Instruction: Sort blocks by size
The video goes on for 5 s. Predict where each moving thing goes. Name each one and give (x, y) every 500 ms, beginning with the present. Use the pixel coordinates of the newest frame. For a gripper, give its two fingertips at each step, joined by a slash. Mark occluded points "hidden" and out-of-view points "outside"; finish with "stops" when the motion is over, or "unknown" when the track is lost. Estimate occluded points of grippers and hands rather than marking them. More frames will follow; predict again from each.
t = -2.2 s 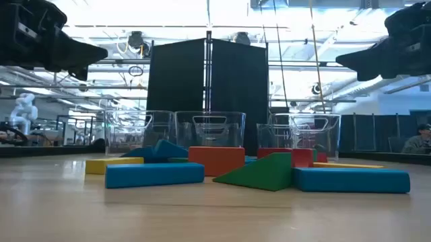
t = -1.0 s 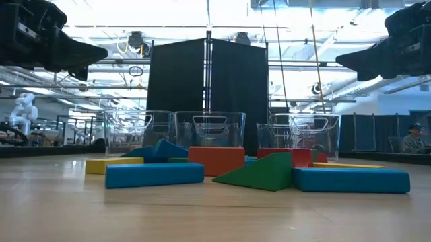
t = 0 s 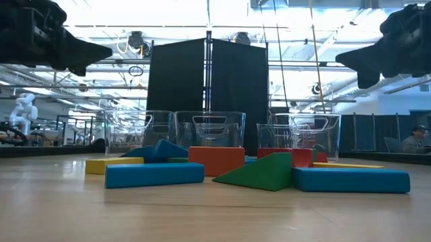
robot's left gripper: (111, 52)/(111, 52) (110, 51)/(110, 51) (113, 38)/(112, 37) (119, 53)/(118, 48) (121, 58)/(122, 55) (119, 82)/(119, 81) (120, 81)/(120, 79) (123, 79)/(123, 78) (123, 81)/(122, 78) (123, 86)/(122, 82) (144, 81)/(143, 77)
robot's right gripper: (338, 57)/(338, 57) (337, 48)/(337, 48) (328, 51)/(327, 52) (296, 52)/(296, 56) (264, 58)/(267, 61) (260, 86)/(262, 86) (259, 86)/(260, 91) (260, 86)/(261, 90) (259, 80)/(260, 86) (266, 91)/(267, 98) (272, 106)/(272, 111)

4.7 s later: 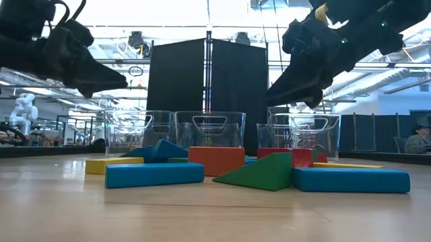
green flat rectangular block: hidden hidden hidden hidden hidden hidden (269, 162) (268, 150) (272, 119) (282, 89) (293, 106)
yellow flat rectangular block: (348, 170) (348, 170) (348, 170) (348, 170) (348, 170) (353, 171) (361, 171) stops
small green block: (308, 158) (308, 158) (308, 158) (308, 158) (308, 158) (315, 158) (325, 158) (329, 158) stops
robot's left gripper: (128, 84)/(126, 79) (156, 85)/(156, 82) (179, 101)/(179, 99) (184, 100)/(184, 99) (184, 101)/(184, 99) (183, 101)/(184, 99) (183, 101)/(184, 99) (183, 101)/(184, 99) (184, 100)/(184, 98) (187, 95)/(188, 93) (187, 95)/(188, 92)
robot's right gripper: (266, 97)/(267, 103) (273, 108)/(273, 113) (281, 117)/(280, 120) (270, 130)/(271, 133) (270, 148)/(270, 149) (271, 164)/(271, 162) (272, 170)/(273, 168) (274, 166)/(275, 165) (273, 112)/(274, 114) (285, 91)/(287, 93) (291, 105)/(294, 106)

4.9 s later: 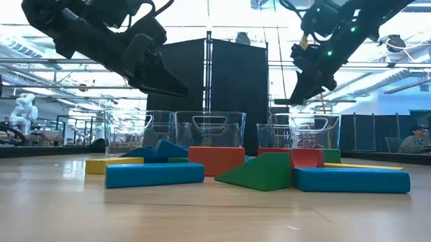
green flat rectangular block: (290, 102) (307, 122) (300, 137) hidden hidden hidden hidden hidden hidden hidden hidden
robot's right gripper: (290, 103)/(293, 103) (295, 125)/(298, 125) (287, 144)/(290, 143) (287, 151)/(291, 150) (284, 132)/(289, 131) (278, 89)/(280, 90) (259, 95)/(252, 92) (247, 138)/(237, 131) (244, 156)/(230, 150) (244, 156)/(231, 150) (247, 165)/(234, 160)

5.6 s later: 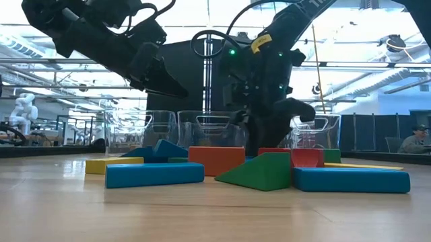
blue flat rectangular block: (245, 160) (259, 134) (263, 81) (276, 92) (284, 110) (286, 132) (286, 143) hidden hidden hidden hidden
robot's left gripper: (185, 95)/(187, 94) (185, 95)/(187, 94) (185, 95)/(188, 94) (185, 96)/(187, 94) (185, 96)/(187, 94) (183, 99)/(185, 97) (178, 106)/(180, 105) (179, 104)/(181, 103) (181, 101)/(183, 100) stops
robot's right gripper: (265, 168)/(258, 167) (275, 135)/(268, 136) (276, 87)/(271, 88) (287, 95)/(285, 96) (291, 115)/(291, 115) (292, 140)/(292, 141) (291, 151)/(293, 151) (281, 138)/(284, 139) (269, 96)/(269, 98) (264, 81)/(262, 84) (275, 71)/(271, 77)

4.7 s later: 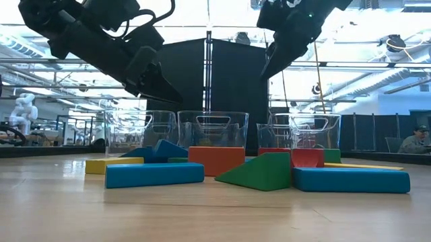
yellow flat rectangular block: (363, 171) (363, 171) (363, 171) (363, 171) (365, 171) (364, 158) (353, 123) (319, 85) (302, 91) (298, 108) (293, 126)
robot's left gripper: (181, 101)/(183, 100) (181, 101)/(183, 100) (184, 95)/(187, 94) (184, 94)/(186, 92) (185, 92)/(187, 90) (185, 92)/(187, 90) (185, 92)/(187, 90) (184, 94)/(185, 92) stops
robot's right gripper: (265, 77)/(262, 80) (291, 73)/(286, 82) (343, 106)/(333, 115) (359, 164)/(355, 165) (368, 185)/(365, 181) (372, 179)/(369, 176) (359, 119)/(356, 122) (324, 89)/(325, 90) (304, 92)/(306, 92) (292, 102)/(295, 101) (288, 120)/(291, 119)

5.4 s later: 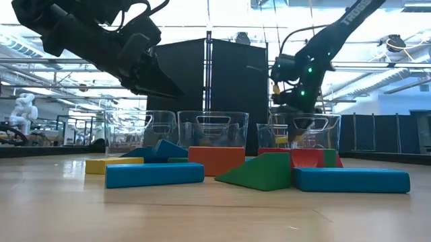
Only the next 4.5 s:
yellow flat rectangular block: (290, 140) (289, 142) (288, 144) (288, 147) stops
robot's left gripper: (181, 97)/(183, 94) (181, 96)/(183, 94) (181, 97)/(183, 94) (181, 97)/(183, 94) (181, 97)/(183, 94) (181, 97)/(183, 95) (181, 97)/(183, 95) (181, 98)/(182, 94) (172, 93)/(170, 91) (155, 113)/(150, 111)
robot's right gripper: (290, 142)/(293, 141) (287, 148)/(290, 148) (286, 148)/(290, 147) (285, 148)/(290, 148) (283, 137)/(290, 137) (289, 104)/(294, 105) (278, 81)/(280, 87) (258, 88)/(260, 94) (231, 121)/(236, 125) (222, 152)/(231, 155)

